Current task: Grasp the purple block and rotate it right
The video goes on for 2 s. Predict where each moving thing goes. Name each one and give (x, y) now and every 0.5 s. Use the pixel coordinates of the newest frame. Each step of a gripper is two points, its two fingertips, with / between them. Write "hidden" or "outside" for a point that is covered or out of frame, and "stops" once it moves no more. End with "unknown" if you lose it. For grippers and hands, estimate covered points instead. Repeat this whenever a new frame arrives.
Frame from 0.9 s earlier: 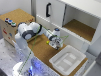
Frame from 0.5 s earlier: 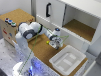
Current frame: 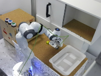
purple block: (57, 48) (56, 46) (53, 43) (54, 46) (55, 47)
gripper: (58, 46)/(56, 45) (57, 44)/(55, 43) (54, 42)/(53, 41) (55, 45)/(55, 44) (55, 46)/(56, 45)

